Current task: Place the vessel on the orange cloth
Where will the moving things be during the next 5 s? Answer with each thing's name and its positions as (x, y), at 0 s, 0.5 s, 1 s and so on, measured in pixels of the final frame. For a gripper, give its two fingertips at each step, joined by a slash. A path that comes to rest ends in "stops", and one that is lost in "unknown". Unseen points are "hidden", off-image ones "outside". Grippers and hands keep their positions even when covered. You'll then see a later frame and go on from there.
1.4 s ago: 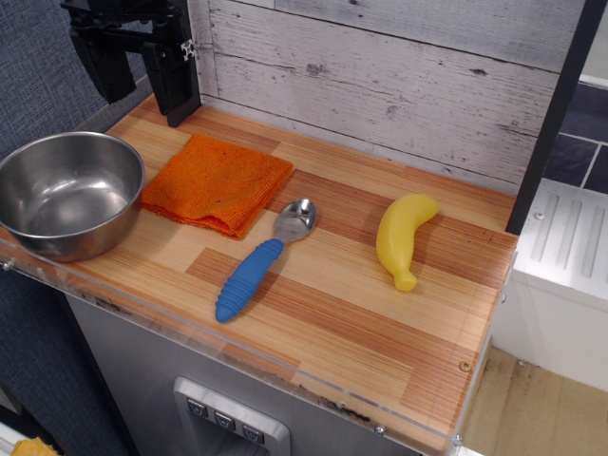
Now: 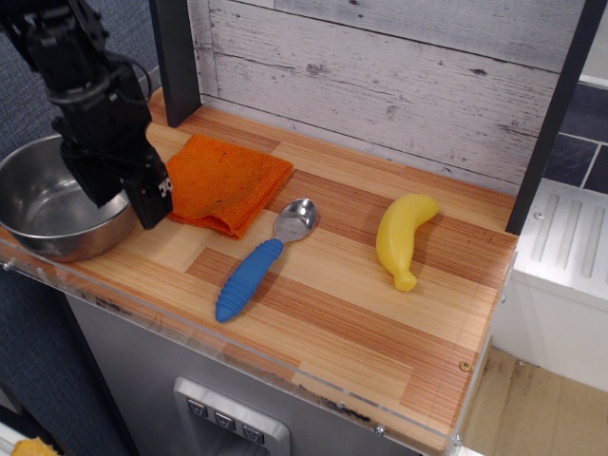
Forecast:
steel bowl: (69, 196) (76, 193) (84, 190) (91, 180) (136, 145) (210, 153) (218, 129) (204, 140) (219, 156) stops
orange cloth: (217, 184) (223, 183) (229, 182) stops
black robot gripper: (106, 201)/(156, 223) (120, 212)/(153, 228) (134, 222)/(150, 232) (135, 191)/(149, 199) (179, 139)/(193, 147) (248, 140)/(263, 149) (255, 116)/(270, 124) (242, 129)/(256, 137) (241, 137)/(279, 140) (184, 52)/(247, 49) (142, 69)/(204, 81)

